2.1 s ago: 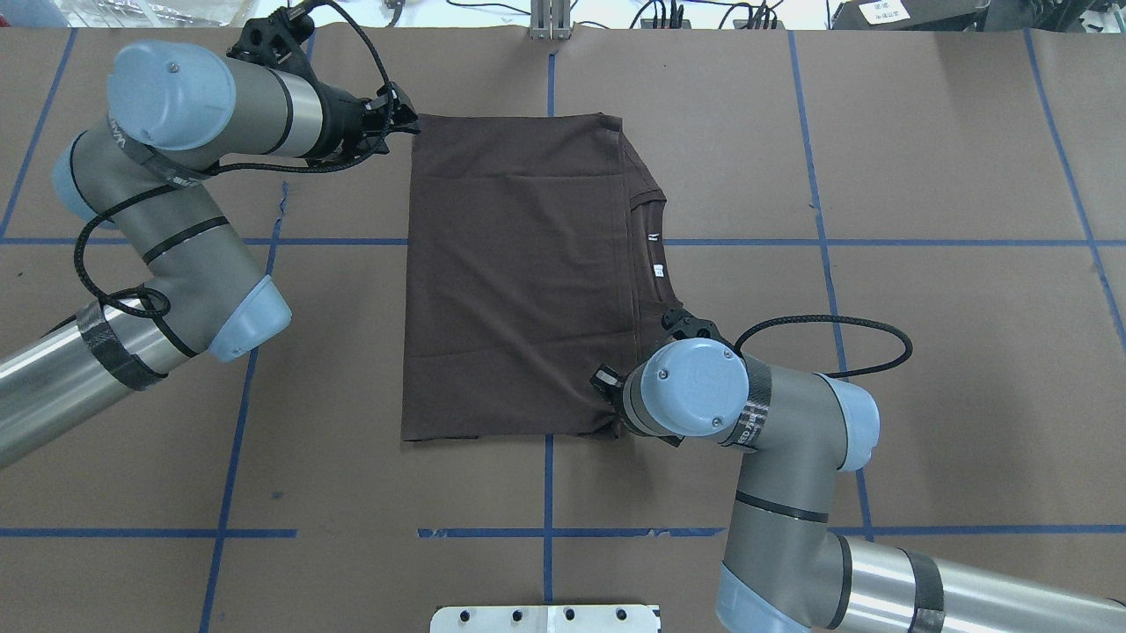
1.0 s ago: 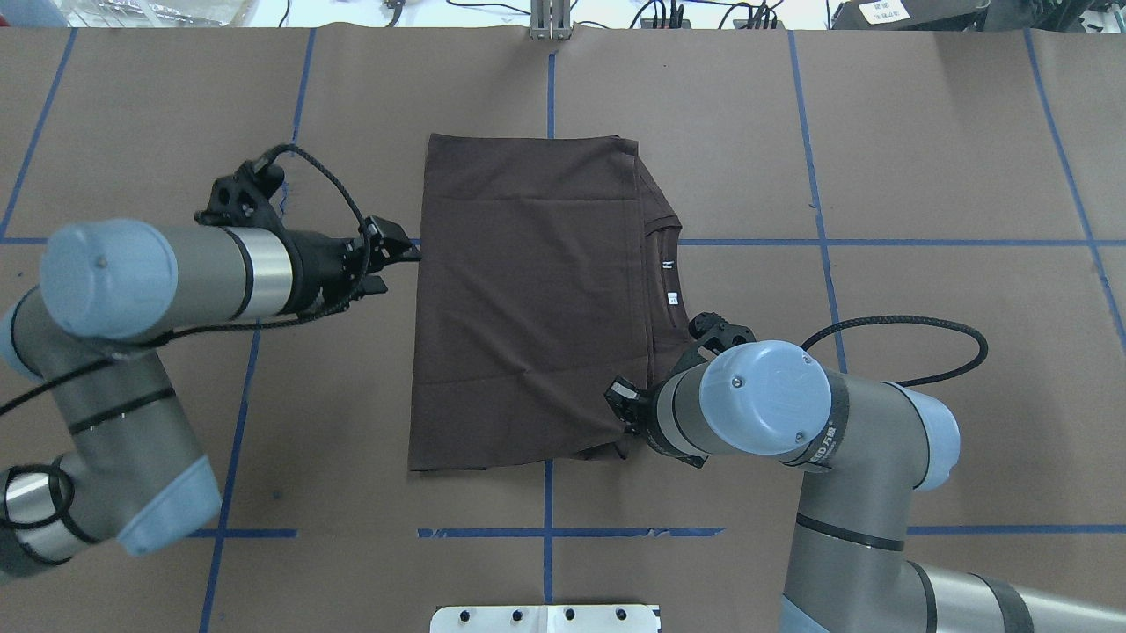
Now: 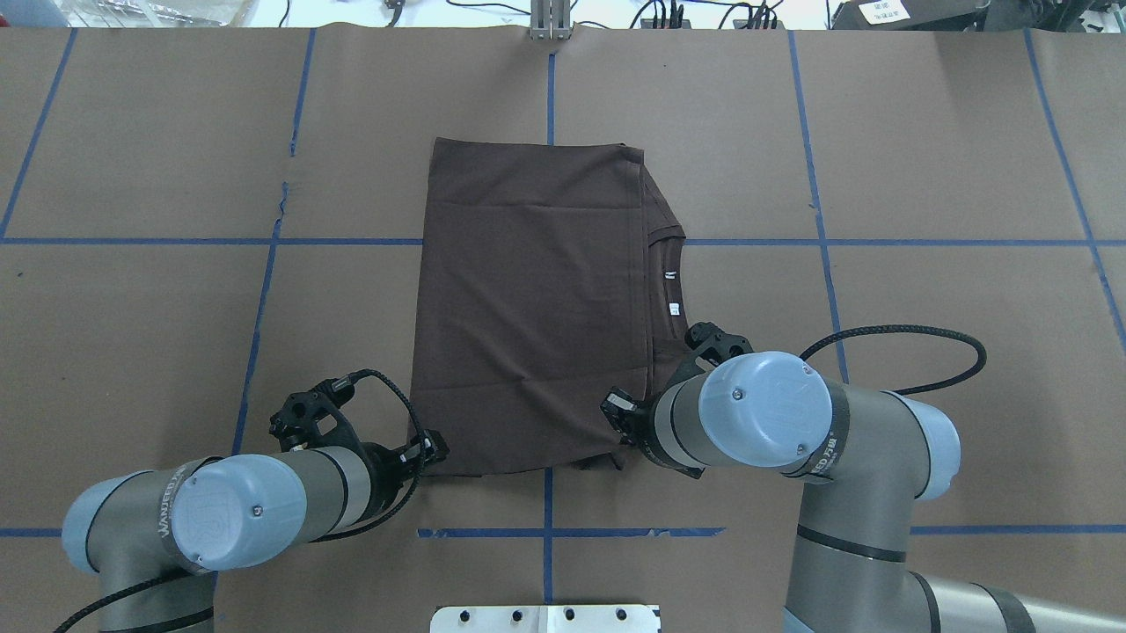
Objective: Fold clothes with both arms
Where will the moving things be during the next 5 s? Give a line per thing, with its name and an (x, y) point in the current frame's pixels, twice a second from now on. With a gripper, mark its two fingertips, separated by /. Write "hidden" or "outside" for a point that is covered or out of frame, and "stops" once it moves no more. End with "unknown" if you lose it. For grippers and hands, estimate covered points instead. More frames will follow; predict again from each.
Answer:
dark brown T-shirt: (544, 308) (545, 309) (546, 310) (548, 317) (554, 334) (560, 325) (564, 291) (566, 268) stops
robot's left gripper: (400, 477)/(440, 452) (397, 477)/(435, 454) (398, 476)/(431, 456) (413, 471)/(428, 461) (444, 462)/(445, 461) (441, 361)/(442, 360) (444, 248)/(445, 247) (467, 169)/(469, 167) (413, 127)/(447, 105) (307, 137)/(347, 126) (61, 96)/(103, 109)
robot's right gripper: (629, 440)/(631, 442) (628, 440)/(631, 442) (627, 440)/(630, 442) (627, 443)/(629, 444) (637, 466)/(639, 468) (665, 419)/(668, 422) (663, 289)/(666, 291) (642, 197)/(646, 199) (655, 111)/(686, 130) (778, 113)/(837, 140) (1022, 107)/(1094, 106)

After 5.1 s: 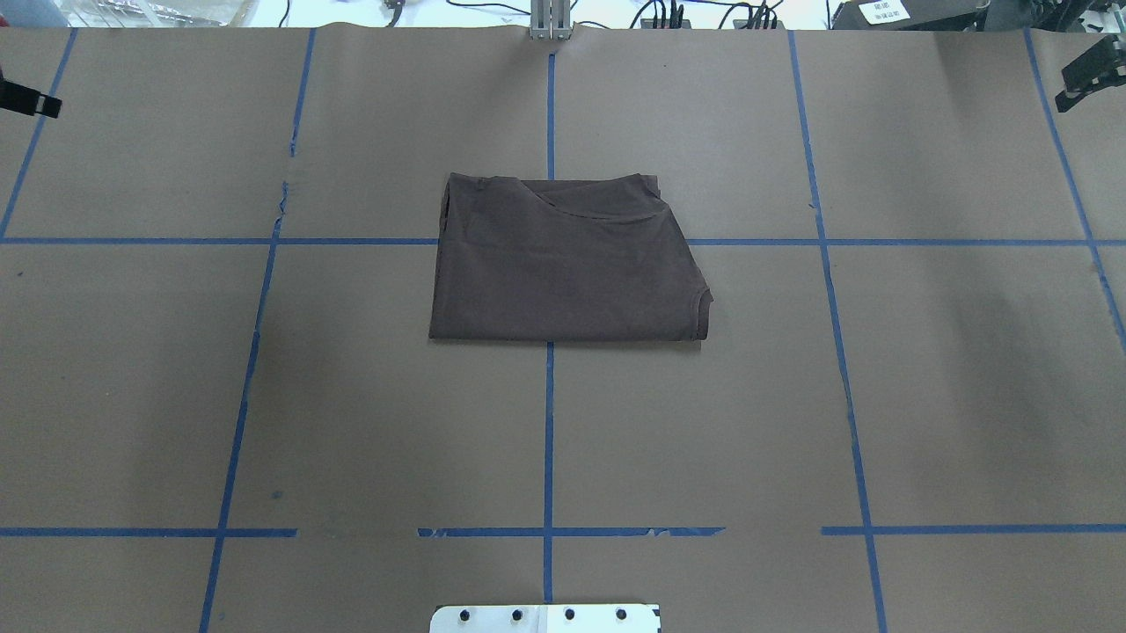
robot's left gripper: (6, 92)/(50, 109) outside outside outside outside outside outside outside outside outside outside
robot's right gripper: (1062, 109)/outside outside outside outside outside (1124, 130)/outside (1114, 141)/outside (1116, 135)/outside (1124, 132)/outside outside outside

